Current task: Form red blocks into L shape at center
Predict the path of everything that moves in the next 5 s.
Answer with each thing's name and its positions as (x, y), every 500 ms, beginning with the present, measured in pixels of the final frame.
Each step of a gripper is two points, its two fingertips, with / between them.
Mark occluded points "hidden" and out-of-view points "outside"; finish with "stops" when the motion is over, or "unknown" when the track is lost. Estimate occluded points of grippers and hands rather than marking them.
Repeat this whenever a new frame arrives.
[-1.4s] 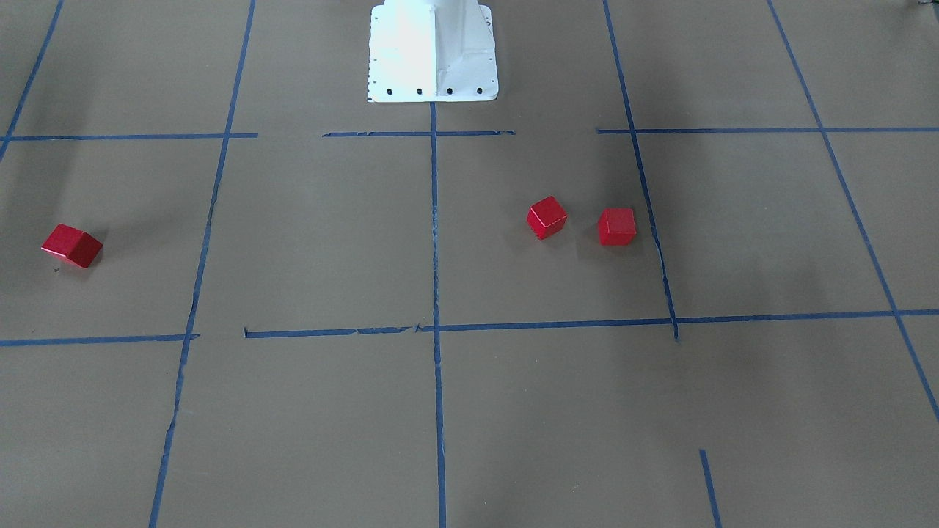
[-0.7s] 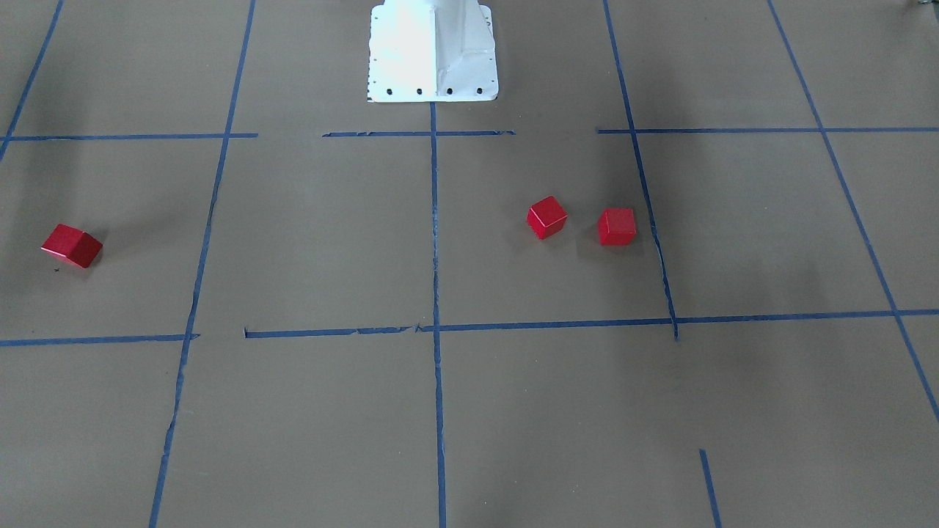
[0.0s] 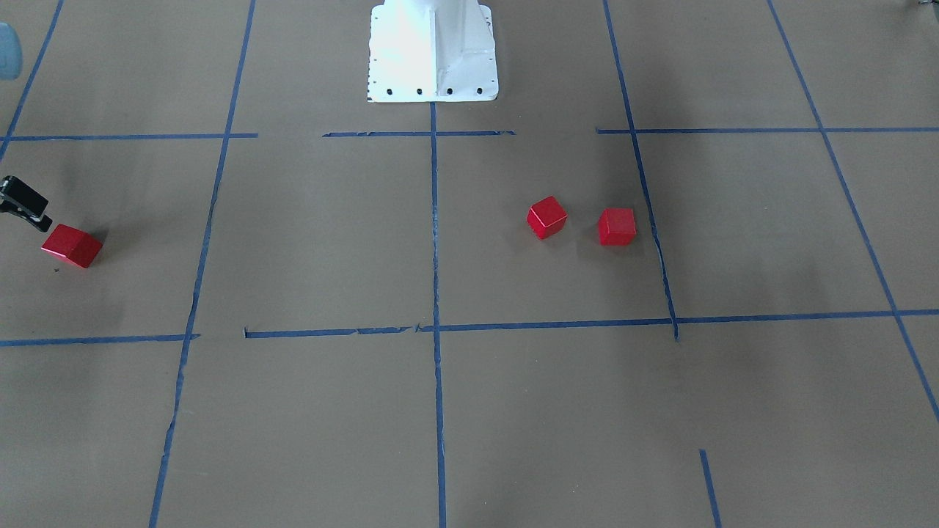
red block: (72, 246) (72, 246) (72, 246) (77, 244) (94, 236) (135, 231) (249, 232) (363, 233) (411, 228) (430, 224) (431, 223)
robot's right gripper: (45, 227)/outside (83, 248)/(33, 241) (90, 248)/(42, 241) (96, 247)/(47, 240) (96, 247)/(67, 244) (148, 228)/(117, 227) (280, 220)/(247, 223) (382, 231)/(351, 234) (437, 229)/(407, 229) (449, 226)/(420, 226) (449, 225)/(420, 226)

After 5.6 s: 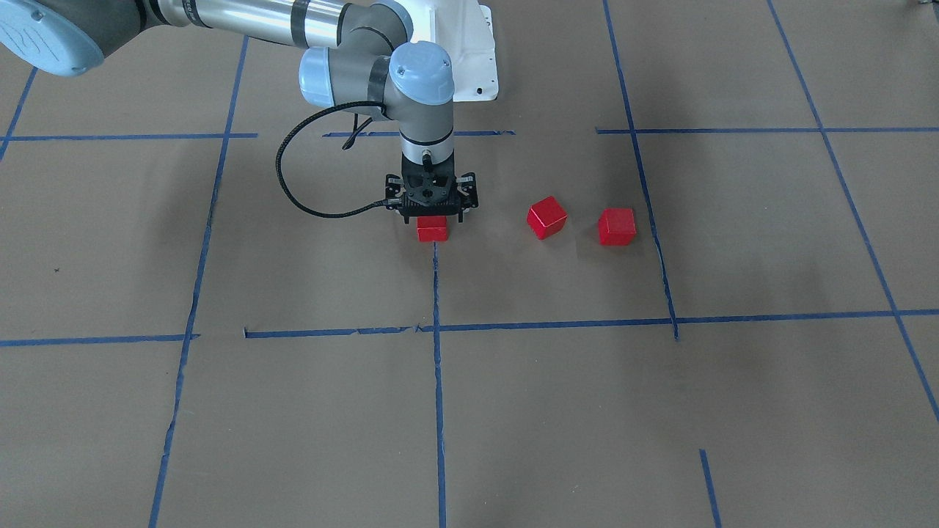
robot's left gripper: outside outside outside/(938, 141) outside/(925, 164) (920, 183)/(858, 170) (808, 179)/(749, 171) (669, 178)/(619, 189) (594, 187)/(552, 211) (578, 196)/(540, 223) stops
robot's right gripper: (459, 221)/(410, 222) (451, 229)/(397, 232) (369, 260)/(307, 267) (162, 307)/(88, 328) outside outside outside stops

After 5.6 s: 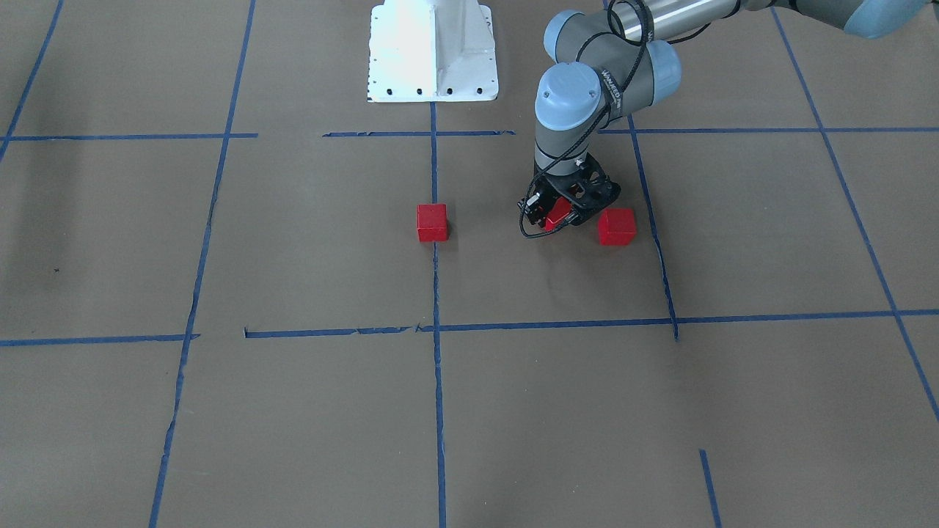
red block: (553, 211) (546, 220) (506, 242) (477, 258) hidden hidden hidden hidden hidden hidden hidden
robot's left gripper: (565, 207)/(540, 224) (558, 217)/(533, 229) (535, 234)/(504, 236) (477, 268)/(447, 270) (456, 272)/(425, 275) (452, 262)/(422, 264) (449, 258)/(420, 259) stops

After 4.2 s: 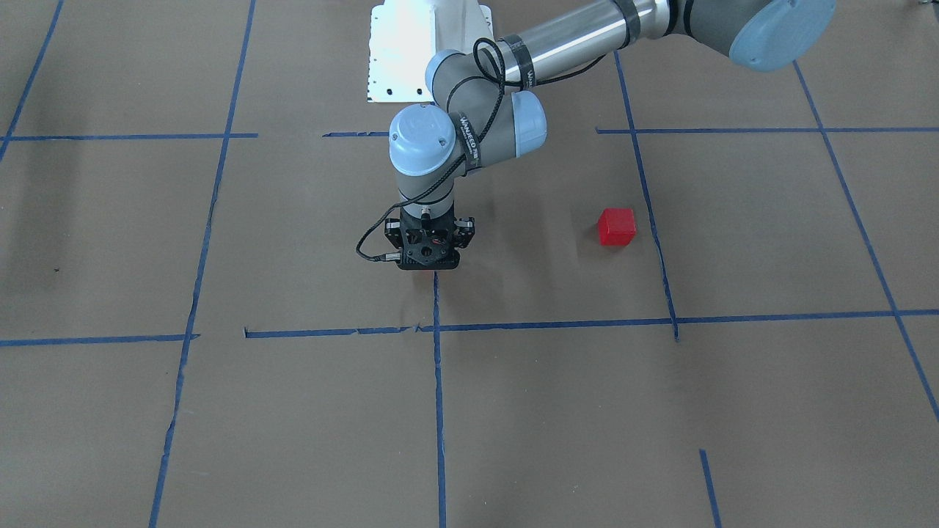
robot's left gripper: (447, 255)/(418, 255) (446, 256)/(417, 256) (447, 255)/(417, 255) (457, 253)/(407, 254) (470, 252)/(416, 253) (559, 241)/(507, 241) (628, 231)/(577, 233) (647, 229)/(597, 231) (643, 228)/(594, 231) stops

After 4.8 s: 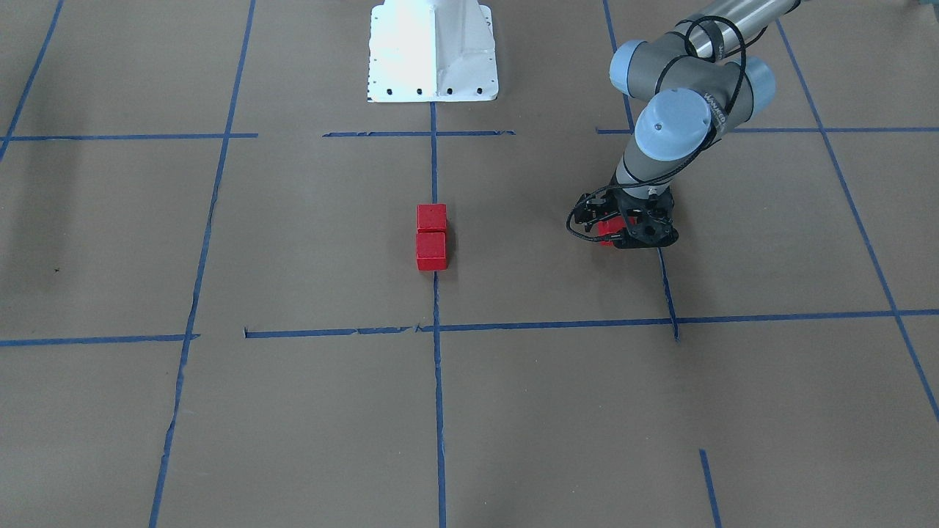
red block: (616, 226) (617, 227) (617, 229) (618, 230) (620, 230) (629, 242) (601, 242) (557, 244) (514, 246) (482, 245) (466, 247)
robot's left gripper: (636, 225)/(588, 228) (639, 227)/(591, 230) (638, 230)/(595, 233) (643, 234)/(600, 237) (640, 235)/(602, 238) (639, 246)/(609, 249) (631, 250)/(603, 262) (581, 238)/(566, 262) (520, 248)/(515, 276) (487, 235)/(482, 263) (477, 236)/(473, 263)

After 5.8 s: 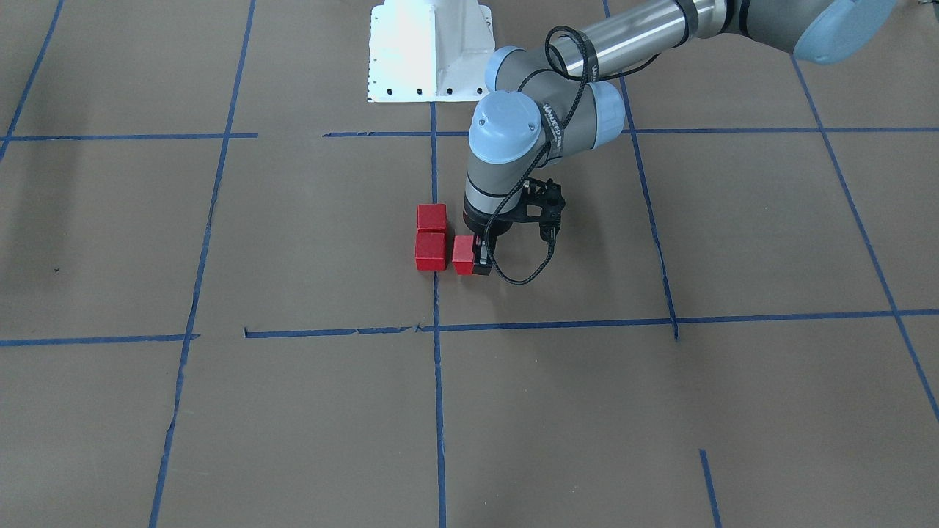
robot's left gripper: (481, 245)/(479, 271) (483, 249)/(482, 275) (485, 250)/(484, 275) (481, 247)/(481, 273) (476, 244)/(477, 269) (471, 238)/(472, 263) (471, 237)/(472, 263) (473, 241)/(475, 267) (472, 241)/(474, 267) (473, 235)/(475, 271) (471, 227)/(474, 272)

